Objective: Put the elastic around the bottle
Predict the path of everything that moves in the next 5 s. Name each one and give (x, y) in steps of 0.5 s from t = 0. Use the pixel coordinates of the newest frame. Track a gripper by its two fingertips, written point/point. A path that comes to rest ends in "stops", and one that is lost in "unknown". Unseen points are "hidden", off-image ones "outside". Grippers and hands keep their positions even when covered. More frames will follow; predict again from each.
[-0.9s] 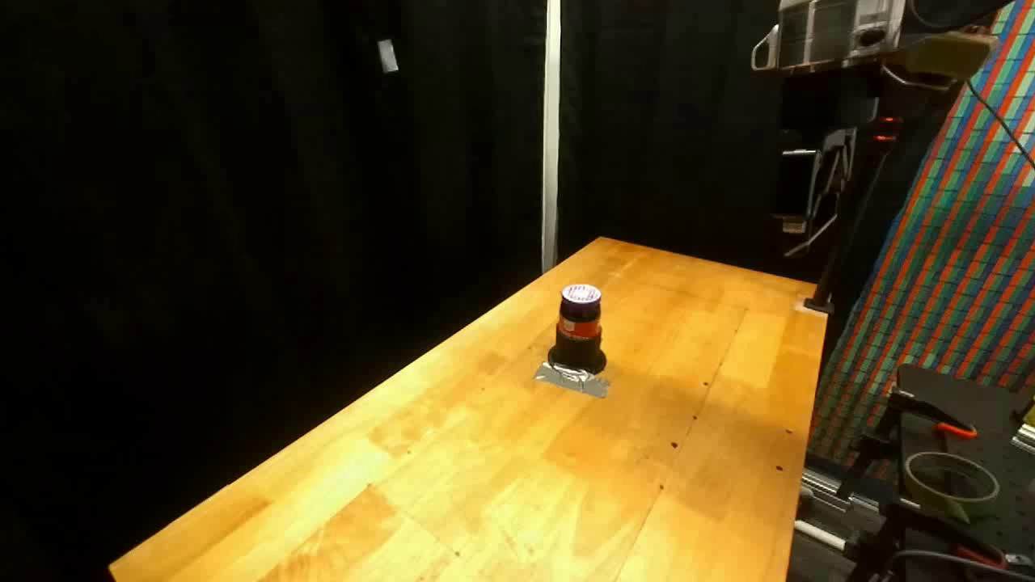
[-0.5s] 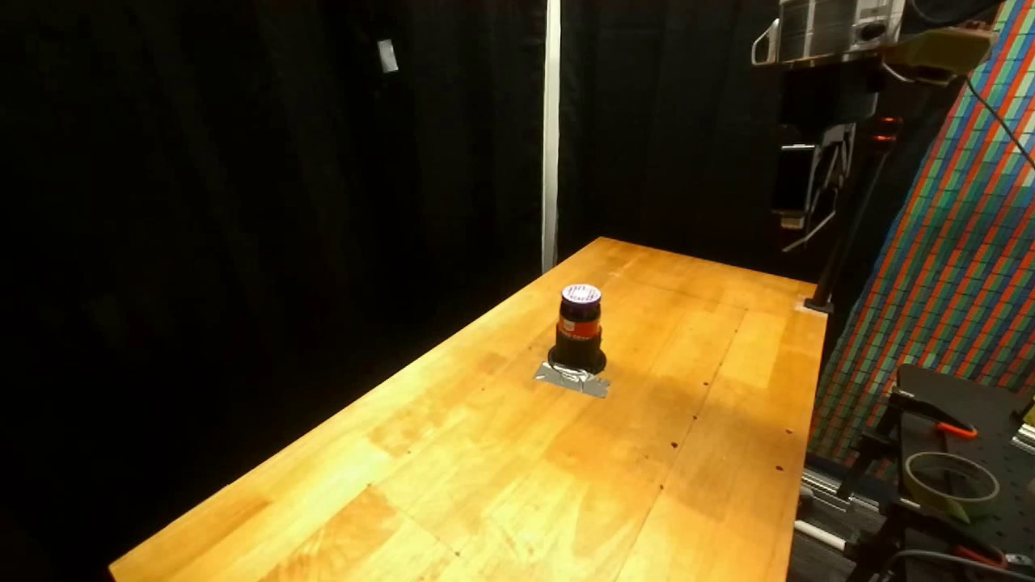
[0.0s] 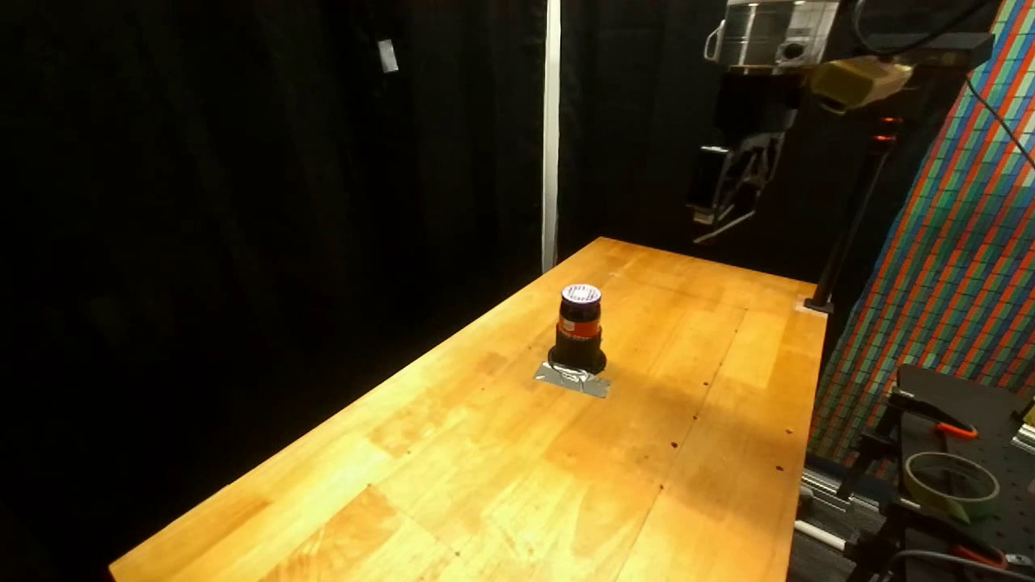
elastic band: (724, 226) (662, 249) (600, 271) (560, 286) (567, 290) (573, 294) (576, 295) (579, 297) (581, 297) (584, 302) (594, 302)
gripper: (737, 219)/(702, 240) (619, 248)/(579, 264) (581, 270)/(543, 284) (577, 287)/(537, 300) (588, 290)/(549, 302) (593, 295)/(554, 307) (598, 296)/(559, 307) (601, 297)/(561, 307) (600, 295)/(559, 304) (604, 302)/(562, 310) (622, 303)/(581, 311)

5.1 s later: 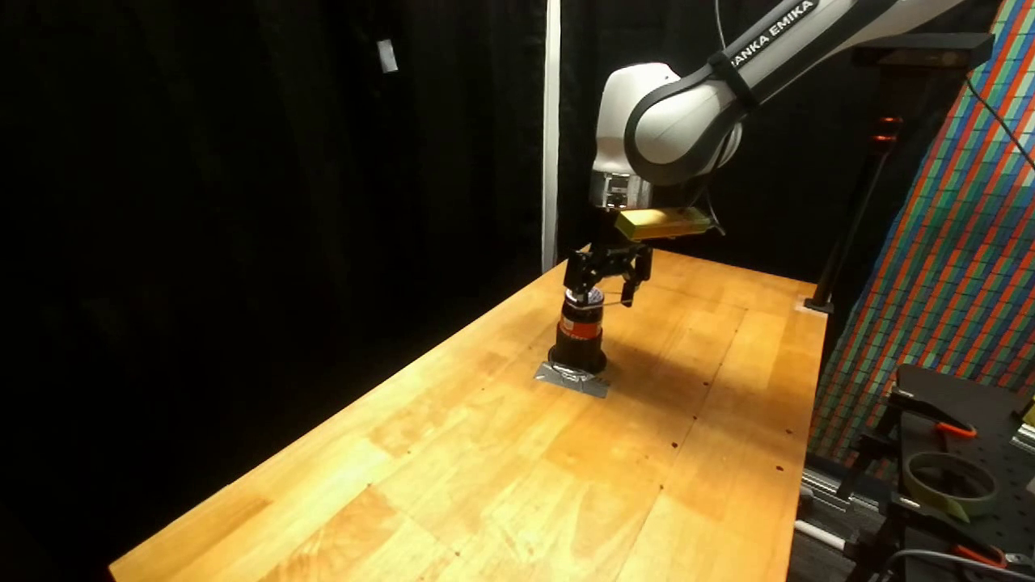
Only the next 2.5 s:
gripper: (625, 305)/(583, 314) (626, 320)/(586, 329) (619, 333)/(597, 338) (617, 325)/(613, 326) (611, 297)/(606, 297) (604, 301)/(599, 300)

